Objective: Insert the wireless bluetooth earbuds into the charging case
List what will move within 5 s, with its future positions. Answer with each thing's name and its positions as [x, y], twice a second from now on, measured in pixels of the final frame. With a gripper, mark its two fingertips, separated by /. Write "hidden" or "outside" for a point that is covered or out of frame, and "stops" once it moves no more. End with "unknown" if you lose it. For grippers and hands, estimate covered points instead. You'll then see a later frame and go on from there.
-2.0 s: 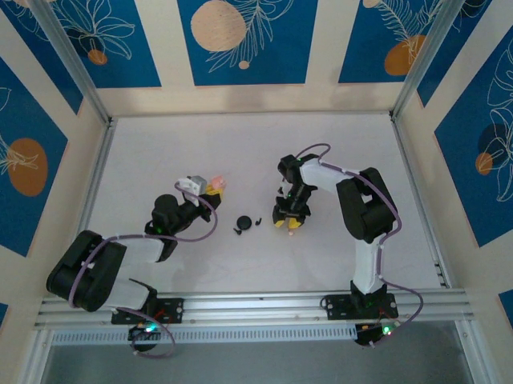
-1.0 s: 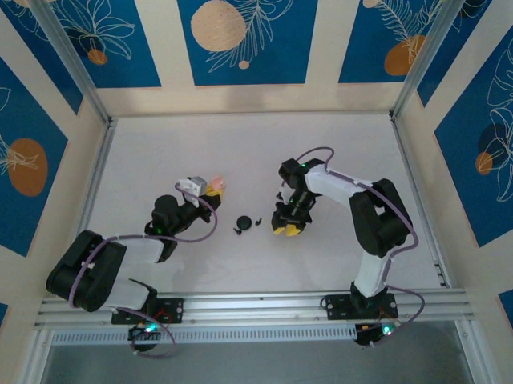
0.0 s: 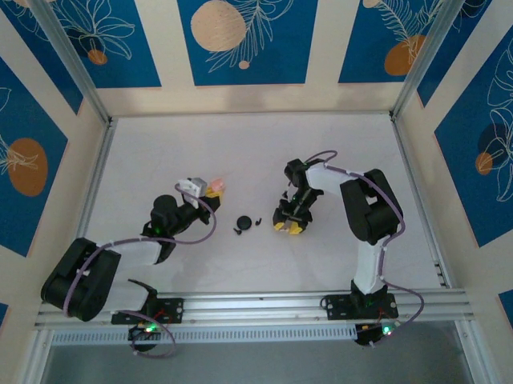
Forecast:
pink charging case: [217, 186] [217, 187] [217, 187] [217, 187] [218, 188] [218, 188] [221, 189] [224, 190] [242, 198] [262, 203] [267, 202]
robot's left gripper: [217, 190]/[220, 192] [217, 191]/[220, 193] [217, 191]/[220, 193] [217, 191]/[220, 193] [217, 191]/[220, 193] [220, 193]/[222, 195] [221, 193]/[224, 195] [222, 192]/[225, 194] [242, 202]/[244, 205] [264, 207]/[265, 210] [269, 205]/[270, 208]
robot's right gripper: [278, 229]/[290, 232] [273, 218]/[285, 220] [277, 220]/[289, 220] [277, 225]/[288, 225] [279, 228]/[290, 228] [276, 221]/[287, 220] [278, 227]/[287, 225] [281, 227]/[286, 226] [286, 217]/[291, 216] [286, 194]/[290, 193] [271, 193]/[275, 192]

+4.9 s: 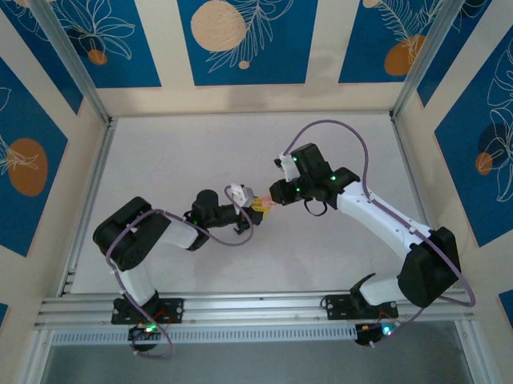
pink charging case: [267, 202] [266, 200] [265, 199] [265, 198] [266, 195] [267, 193] [269, 191] [269, 189] [269, 186] stops
robot's left gripper: [268, 205]/[270, 208] [269, 202]/[271, 205] [269, 200]/[270, 203] [269, 200]/[271, 203] [270, 198]/[271, 201] [270, 196]/[272, 199] [272, 194]/[273, 197] [272, 191]/[274, 194] stops
robot's right gripper: [272, 193]/[276, 192] [267, 194]/[271, 192] [268, 197]/[272, 195] [269, 188]/[273, 186] [268, 190]/[272, 187] [267, 191]/[271, 189] [267, 185]/[271, 183] [269, 188]/[273, 186] [266, 182]/[270, 179] stops

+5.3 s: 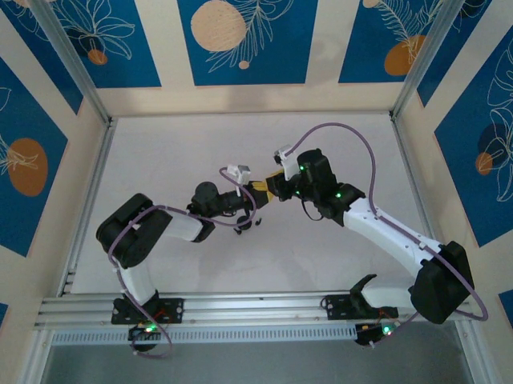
pink charging case: [269, 184] [269, 185] [268, 186] [267, 189] [266, 191] [266, 192] [266, 193] [265, 194] [265, 193] stops
robot's left gripper: [273, 187]/[274, 189] [271, 189]/[272, 191] [269, 189]/[270, 192] [268, 193]/[269, 196] [268, 194]/[269, 198] [267, 196]/[269, 199] [267, 197]/[268, 201] [267, 198]/[268, 201] [267, 197]/[268, 200] [267, 196]/[268, 199] [268, 192]/[270, 195]
robot's right gripper: [268, 179]/[272, 177] [262, 185]/[272, 178] [265, 179]/[277, 172] [275, 174]/[283, 172] [268, 189]/[275, 187] [263, 194]/[269, 191] [262, 196]/[267, 194] [264, 197]/[267, 195] [270, 191]/[273, 189] [267, 185]/[269, 183] [267, 185]/[269, 183]

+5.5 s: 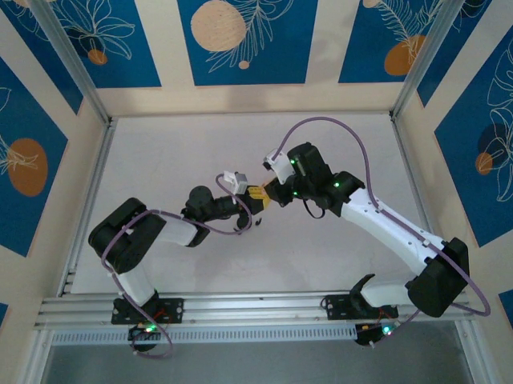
robot's left gripper: [269, 192]/[270, 195] [269, 192]/[270, 195] [269, 192]/[270, 195] [269, 198]/[270, 202] [269, 197]/[270, 201] [269, 192]/[270, 195] [271, 187]/[272, 188] [269, 190]/[271, 189] [275, 192]/[277, 190] [268, 198]/[275, 194] [250, 195]/[262, 192]
robot's right gripper: [267, 188]/[269, 185] [264, 194]/[271, 187] [265, 188]/[275, 179] [277, 175]/[287, 170] [266, 184]/[274, 182] [279, 184]/[282, 182] [298, 178]/[305, 180] stops

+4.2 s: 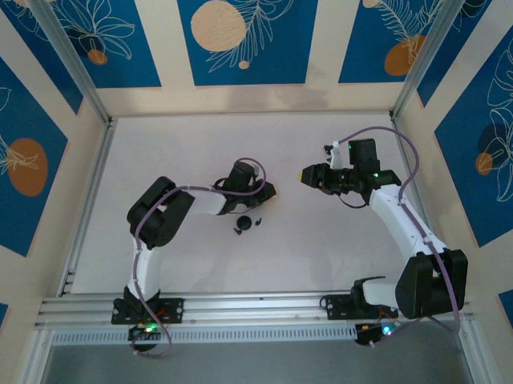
black charging case: [244, 222] [244, 222] [244, 222] [244, 222] [243, 223] [243, 223] [242, 223] [250, 219] [258, 214] [262, 212] [265, 208]
robot's left gripper: [274, 195]/[276, 193] [260, 199]/[270, 195] [247, 196]/[259, 195] [241, 212]/[254, 214] [239, 217]/[252, 221] [238, 221]/[252, 225] [237, 223]/[249, 227] [239, 205]/[249, 212] [252, 209]/[257, 219] [259, 207]/[263, 219] [260, 206]/[264, 218]
robot's right gripper: [299, 178]/[307, 181] [299, 178]/[307, 181] [297, 180]/[304, 183] [295, 181]/[303, 184] [295, 181]/[303, 184] [295, 181]/[302, 185] [295, 181]/[302, 185] [300, 178]/[306, 182] [273, 197]/[278, 200] [262, 209]/[267, 211] [262, 211]/[264, 212]

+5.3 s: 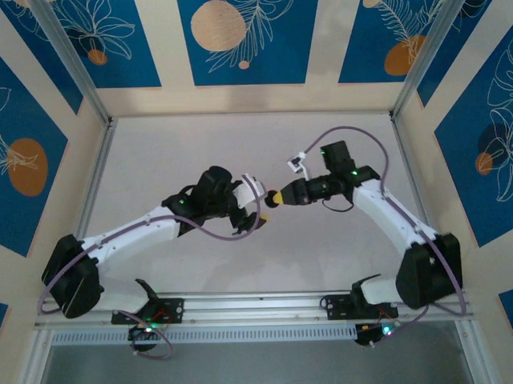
black charging case: [273, 198] [284, 186] [281, 190] [276, 197] [273, 198] [271, 199] [270, 199] [270, 198] [272, 198] [272, 196] [263, 198]
robot's left gripper: [256, 194]/[266, 216] [259, 187]/[267, 209] [271, 188]/[274, 205] [277, 196]/[276, 203] [273, 199]/[273, 204] [272, 200]/[272, 204] [271, 197]/[271, 205] [272, 196]/[272, 208] [272, 201]/[272, 205] [271, 200]/[271, 204] [260, 202]/[261, 206]
robot's right gripper: [275, 200]/[277, 200] [287, 188]/[288, 187] [287, 192]/[286, 190] [281, 200]/[281, 197] [283, 200]/[284, 188] [276, 203]/[278, 188] [274, 198]/[274, 194] [279, 198]/[279, 194] [277, 198]/[277, 194] [279, 189]/[280, 177] [281, 180]/[285, 171]

